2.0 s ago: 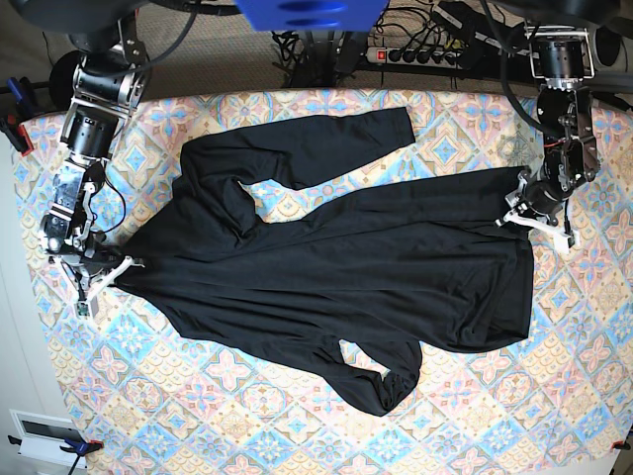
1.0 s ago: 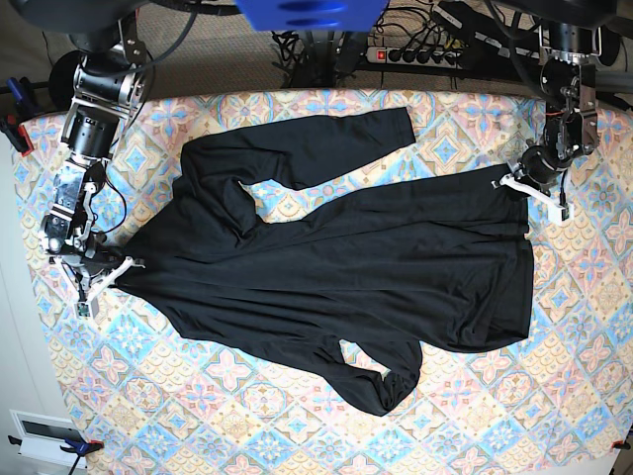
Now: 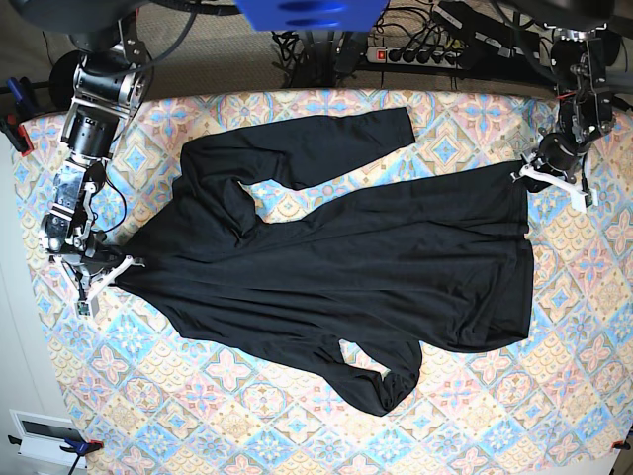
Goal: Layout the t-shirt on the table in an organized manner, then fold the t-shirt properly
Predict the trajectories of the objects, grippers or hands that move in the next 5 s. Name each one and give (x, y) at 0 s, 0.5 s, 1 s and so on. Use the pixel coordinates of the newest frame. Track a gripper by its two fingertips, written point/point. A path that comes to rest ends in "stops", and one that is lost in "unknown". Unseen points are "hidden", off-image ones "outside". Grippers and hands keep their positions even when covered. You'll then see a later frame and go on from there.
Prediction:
black long-sleeved t-shirt: (346, 257) (346, 257) (346, 257) (346, 257) (346, 257) (346, 257) (346, 257) (348, 255) (349, 252) (351, 248) (353, 244)
robot's left gripper: (533, 188)/(524, 192) (527, 189)/(509, 198) (527, 190)/(510, 199) (527, 208)/(509, 216) (512, 211)/(494, 220) (512, 208)/(493, 216) (502, 198)/(500, 199) (519, 197)/(517, 197) (531, 179)/(530, 179) (520, 148)/(518, 148) (519, 136)/(517, 136)

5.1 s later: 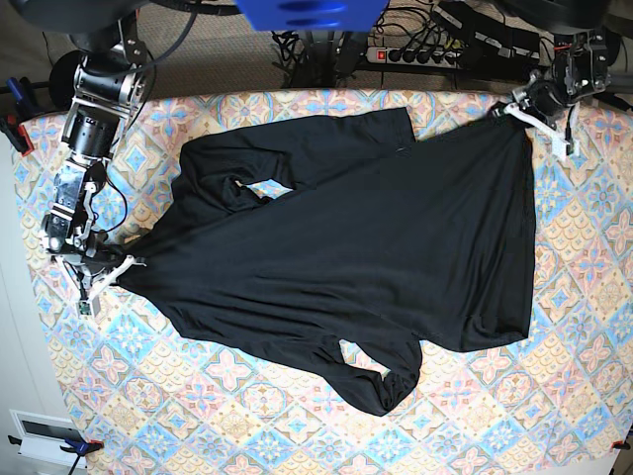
robot's left gripper: (515, 125)/(513, 125) (539, 131)/(521, 138) (566, 194)/(550, 206) (526, 242)/(511, 255) (506, 251)/(488, 263) (510, 245)/(493, 258) (507, 239)/(490, 251) (506, 239)/(489, 251) (506, 239)/(489, 251) (502, 231)/(484, 243) (497, 232)/(479, 243)
robot's right gripper: (115, 273)/(114, 273) (115, 273)/(113, 273) (112, 267)/(110, 267) (110, 267)/(109, 267) (111, 267)/(109, 267) (111, 267)/(109, 267) (111, 268)/(109, 267) (112, 268)/(110, 268) (117, 267)/(115, 267) (117, 267)/(115, 267) (120, 253)/(118, 253)

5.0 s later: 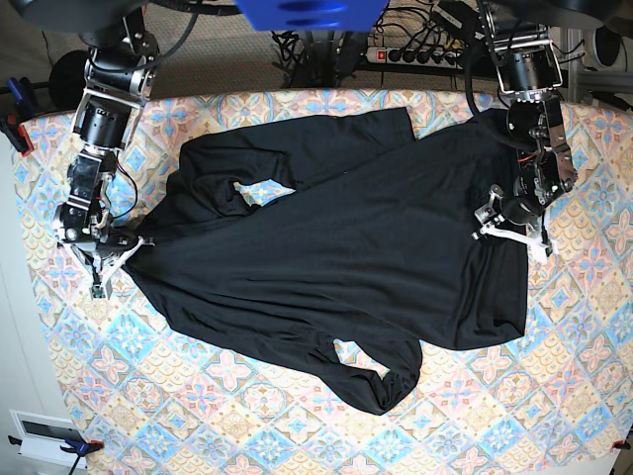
robot's left gripper: (497, 232)/(479, 243) (483, 233)/(463, 241) (460, 236)/(448, 237) (508, 243)/(507, 243) (530, 213)/(529, 213) (532, 201)/(518, 207) (553, 241)/(534, 258) (526, 264)/(507, 281) (521, 272)/(498, 284) (522, 287)/(521, 287) (558, 286)/(557, 286)

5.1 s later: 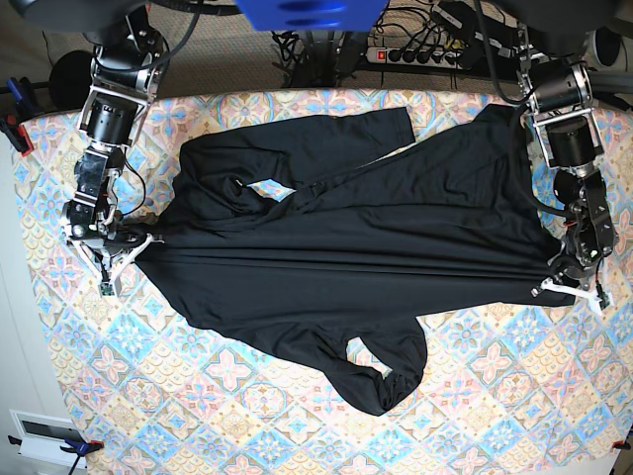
black long-sleeved t-shirt: (356, 237) (354, 236) (352, 235) (351, 244) (355, 261) stops
robot's left gripper: (562, 285)/(562, 286) (580, 249)/(569, 259) (541, 245)/(529, 254) (499, 300)/(498, 301) (550, 371)/(544, 374) (547, 293)/(534, 303) (536, 201)/(523, 210) (428, 142)/(412, 145) (409, 128)/(393, 130) (395, 139)/(380, 142) (404, 146)/(402, 147)
robot's right gripper: (129, 249)/(127, 249) (132, 250)/(130, 249) (141, 251)/(135, 251) (137, 253)/(128, 253) (137, 248)/(128, 248) (139, 237)/(130, 237) (164, 221)/(155, 224) stops

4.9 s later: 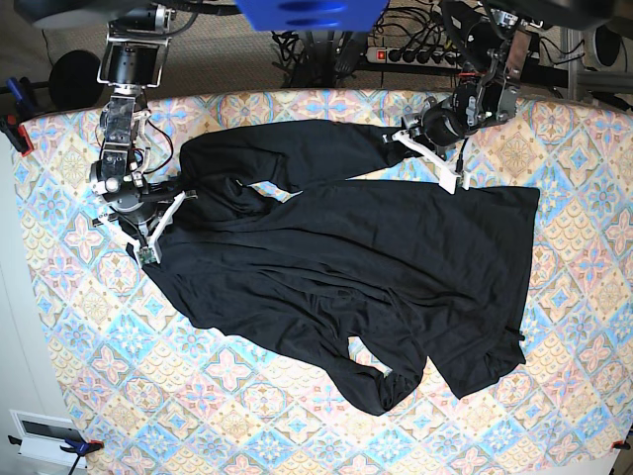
black long-sleeved t-shirt: (358, 264) (363, 264) (365, 267) (367, 270) (373, 279) (371, 280) (369, 279) stops
robot's left gripper: (397, 144)/(396, 145) (457, 159)/(455, 159) (533, 175)/(531, 176) (564, 213)/(563, 214) (583, 287)/(582, 288) (578, 230)/(577, 232) (538, 219)/(533, 223) (537, 211)/(529, 217) (532, 211)/(525, 217) (526, 211)/(518, 217) (524, 206)/(505, 218)
robot's right gripper: (162, 224)/(153, 226) (162, 224)/(153, 226) (161, 224)/(153, 226) (161, 223)/(152, 225) (163, 221)/(154, 223) (163, 221)/(154, 223) (164, 220)/(155, 222) (168, 209)/(150, 214) (206, 195)/(188, 205) (217, 180)/(203, 194) (218, 180)/(204, 195)

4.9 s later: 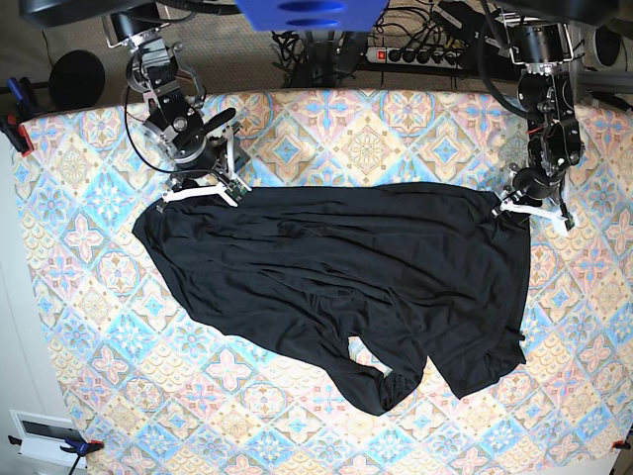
robot's left gripper: (524, 206)/(506, 218) (519, 201)/(499, 213) (519, 201)/(500, 212) (520, 203)/(500, 215) (520, 201)/(501, 213) (520, 200)/(500, 212) (536, 188)/(520, 203) (529, 174)/(511, 187) (513, 170)/(495, 182) (509, 200)/(493, 214) (504, 211)/(502, 213)
robot's right gripper: (218, 181)/(204, 195) (219, 188)/(205, 202) (217, 202)/(215, 203) (196, 211)/(195, 212) (201, 245)/(200, 246) (198, 257)/(180, 266) (158, 237)/(138, 243) (139, 226)/(119, 229) (140, 225)/(120, 228) (148, 224)/(128, 227) (149, 211)/(129, 214)

